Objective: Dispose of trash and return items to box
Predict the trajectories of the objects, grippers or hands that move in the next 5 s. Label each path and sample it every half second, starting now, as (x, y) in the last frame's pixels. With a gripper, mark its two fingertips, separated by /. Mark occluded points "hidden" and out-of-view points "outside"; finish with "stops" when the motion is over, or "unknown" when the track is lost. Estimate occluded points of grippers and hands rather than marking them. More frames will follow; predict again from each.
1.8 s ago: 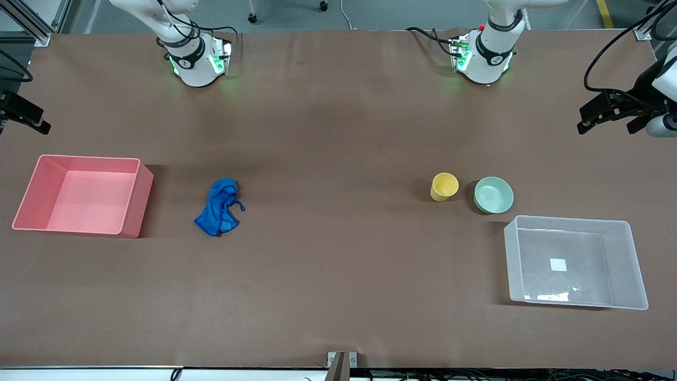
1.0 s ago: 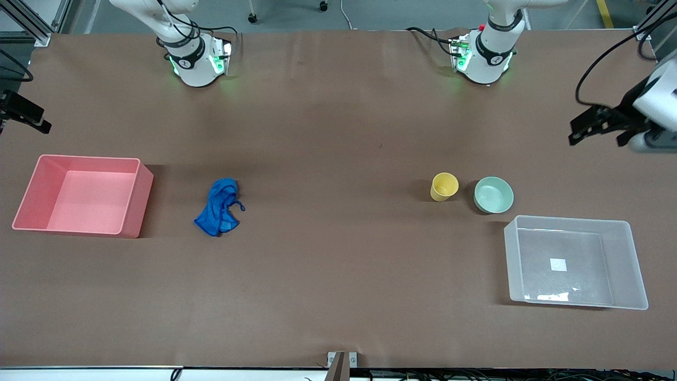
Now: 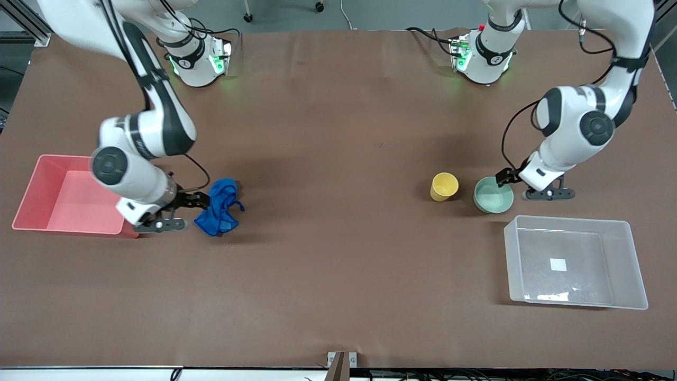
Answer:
blue cloth: (219, 207) (219, 207) (219, 207) (169, 202) (117, 197) (85, 195) (92, 199) (103, 204) stops
mint green bowl: (493, 195) (493, 195) (494, 196) (514, 218) (535, 242) (549, 259) (550, 263) (544, 264) stops
robot's left gripper: (500, 185)/(527, 185) (498, 194)/(518, 193) (507, 199)/(509, 199) (530, 199)/(531, 199) (549, 235)/(550, 235) (578, 264)/(579, 264) (569, 264)/(572, 264) (572, 263)/(588, 263) (584, 230)/(622, 233) (540, 176)/(578, 177) (476, 181)/(508, 182)
robot's right gripper: (174, 209)/(204, 206) (198, 205)/(225, 204) (211, 204)/(219, 205) (201, 202)/(205, 203) (112, 194)/(115, 194) (57, 192)/(61, 191) (75, 197)/(80, 196) (73, 201)/(98, 197) (67, 195)/(101, 195) (41, 165)/(80, 170) outside/(38, 126)

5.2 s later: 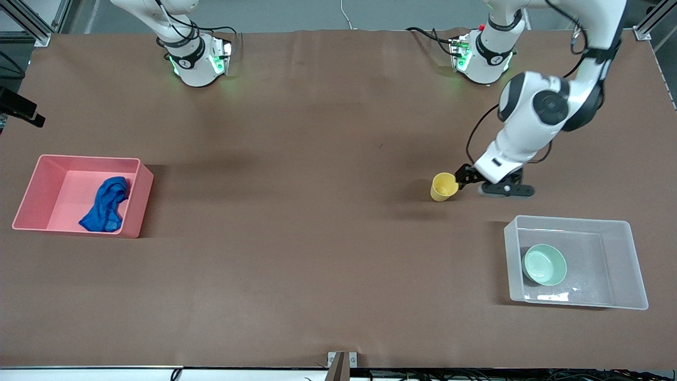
yellow cup: (444, 186) (444, 186) (444, 186) (458, 190) (524, 226) (566, 253) (560, 250) (559, 252) stops
robot's left gripper: (460, 187)/(490, 189) (443, 186)/(470, 190) (445, 186)/(455, 188) (464, 190)/(465, 190) (540, 230)/(541, 230) (580, 256)/(581, 256) (568, 249)/(569, 249) (560, 247)/(575, 248) (576, 250)/(611, 254) (575, 197)/(616, 199) (585, 152)/(631, 151)

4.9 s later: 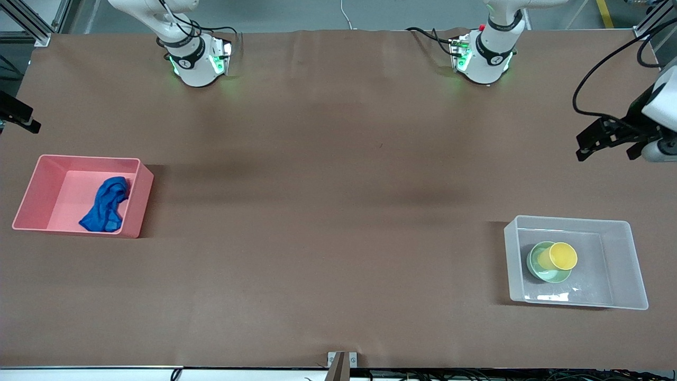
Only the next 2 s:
robot's left gripper: (581, 158)/(627, 156) (586, 146)/(633, 145) (590, 144)/(636, 143) (586, 141)/(632, 142) (583, 140)/(628, 142)

